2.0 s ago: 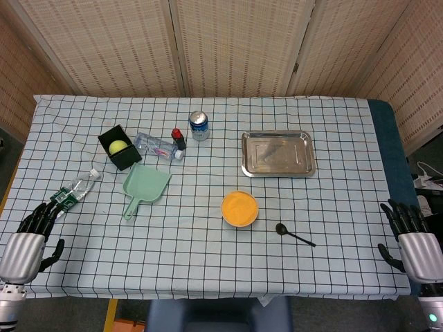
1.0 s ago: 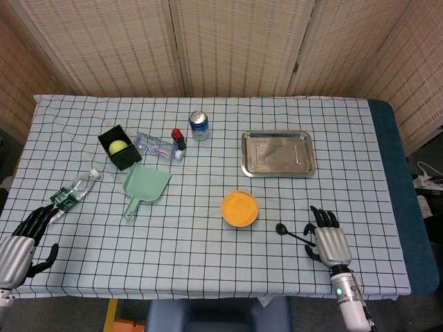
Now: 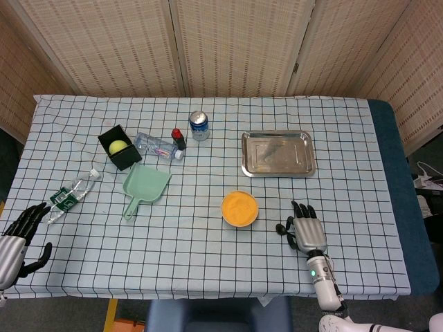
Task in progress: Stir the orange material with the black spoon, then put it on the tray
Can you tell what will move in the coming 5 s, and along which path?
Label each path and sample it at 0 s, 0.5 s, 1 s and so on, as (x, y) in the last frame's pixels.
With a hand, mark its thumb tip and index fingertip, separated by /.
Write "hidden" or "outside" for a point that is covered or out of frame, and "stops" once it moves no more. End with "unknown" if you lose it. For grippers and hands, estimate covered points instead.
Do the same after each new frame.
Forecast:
black spoon: (295, 234) (295, 236) (295, 236) (294, 227) (280, 208) (260, 200) (248, 201) stops
right robot hand: (289, 234)/(287, 230) (289, 236)/(288, 232) (289, 236)/(289, 232) (288, 227)/(288, 223) (275, 209)/(273, 205) (259, 202)/(256, 197) (252, 203)/(249, 195) (270, 199)/(267, 189) (279, 196)/(276, 184) (271, 193)/(267, 181) (265, 191)/(262, 180)

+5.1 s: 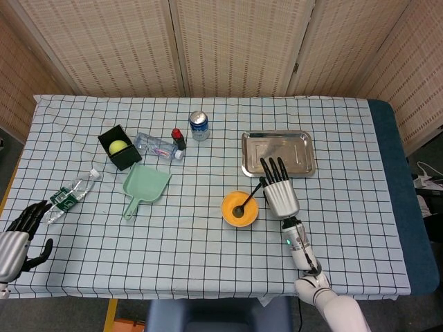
black spoon: (246, 201) (246, 201) (249, 203) (249, 201) (253, 200) (257, 205) (254, 199) (247, 194) (252, 199) (252, 202) (247, 194)
left robot hand: (50, 240)/(52, 204) (51, 239)/(52, 203) (51, 239)/(52, 203) (52, 239)/(54, 204) (56, 239)/(58, 204) (59, 239)/(61, 205) (56, 240)/(59, 204) (55, 239)/(57, 204) stops
right robot hand: (264, 190)/(261, 180) (262, 190)/(258, 181) (262, 192)/(258, 183) (261, 192)/(258, 183) (266, 191)/(264, 181) (269, 195)/(266, 185) (267, 191)/(264, 180) (260, 187)/(257, 174) (263, 191)/(259, 176) (263, 193)/(259, 179) (259, 186)/(255, 173)

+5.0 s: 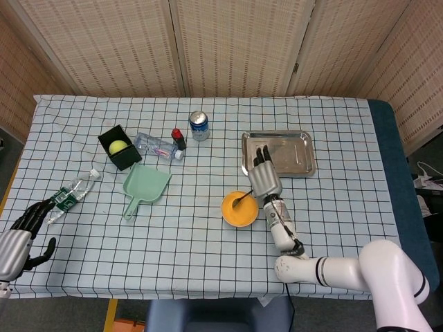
black spoon: (247, 194) (248, 199) (255, 205) (257, 208) (258, 211) (252, 204) (249, 201) (256, 207) (253, 211) (247, 204) (250, 199)
right robot hand: (259, 186)/(255, 173) (260, 191)/(256, 177) (266, 196)/(263, 182) (269, 200)/(266, 185) (269, 202)/(265, 187) (263, 195)/(259, 181) (261, 193)/(258, 178) (268, 198)/(265, 184) (263, 201)/(260, 186) (258, 195)/(255, 180) (261, 191)/(259, 176)

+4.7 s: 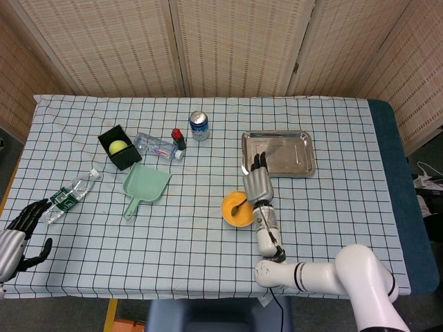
black spoon: (245, 201) (253, 198) (252, 196) (248, 198) (250, 201) (257, 190) (274, 173) (285, 162) (283, 153) (283, 150) (284, 149)
right robot hand: (255, 192)/(253, 177) (265, 190)/(264, 175) (264, 188)/(263, 173) (259, 190)/(257, 175) (261, 191)/(258, 176) (269, 182)/(268, 166) (288, 167)/(292, 150) (300, 159)/(306, 143) (295, 154)/(298, 141) (298, 149)/(299, 130) (301, 146)/(303, 120)

